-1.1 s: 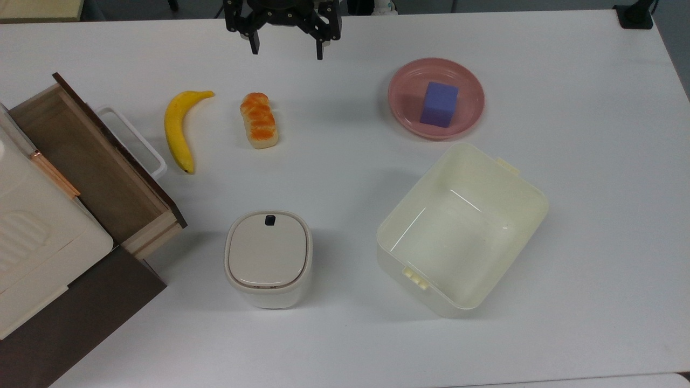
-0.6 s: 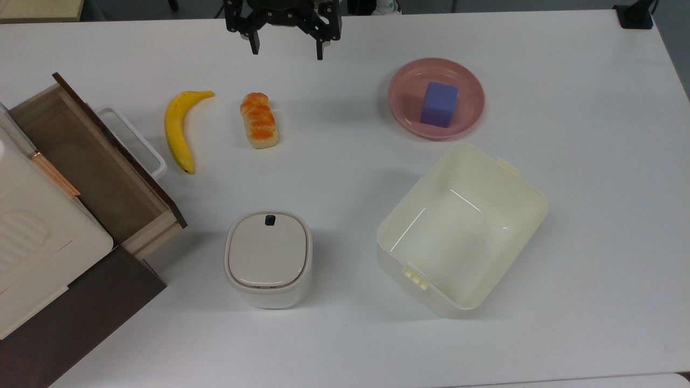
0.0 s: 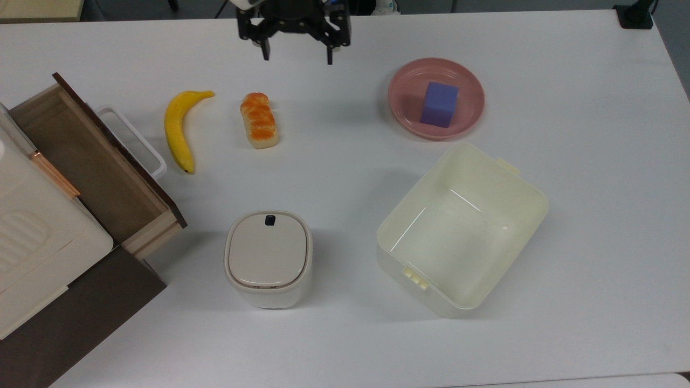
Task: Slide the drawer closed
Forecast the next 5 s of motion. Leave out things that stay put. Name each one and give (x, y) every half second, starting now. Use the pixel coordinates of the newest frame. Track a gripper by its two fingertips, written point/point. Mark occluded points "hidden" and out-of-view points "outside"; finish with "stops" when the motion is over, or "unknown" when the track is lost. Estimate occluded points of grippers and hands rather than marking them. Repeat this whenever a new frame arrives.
gripper: (270, 56)/(328, 59) (336, 65)/(390, 65) (398, 71)/(448, 68) (412, 96)/(456, 95) (417, 97)/(461, 95) (407, 97)/(453, 96) (321, 91)/(373, 93) (264, 59)/(322, 64) (257, 59)/(311, 65) (283, 67)/(285, 68) (262, 73)/(263, 73)

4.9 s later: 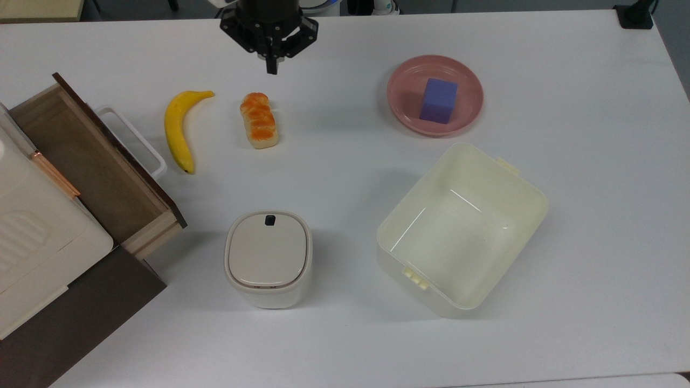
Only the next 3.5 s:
wooden drawer with white handle: (86, 176) (86, 176) (86, 176) (75, 182) (54, 195) (35, 207) stops
gripper: (271, 70)/(271, 70) (228, 110)/(229, 110) (193, 143)/(193, 143) (148, 152)/(149, 152) (130, 169)/(130, 170) (107, 183)/(108, 183) (116, 188)/(116, 188) (211, 171)/(212, 172)

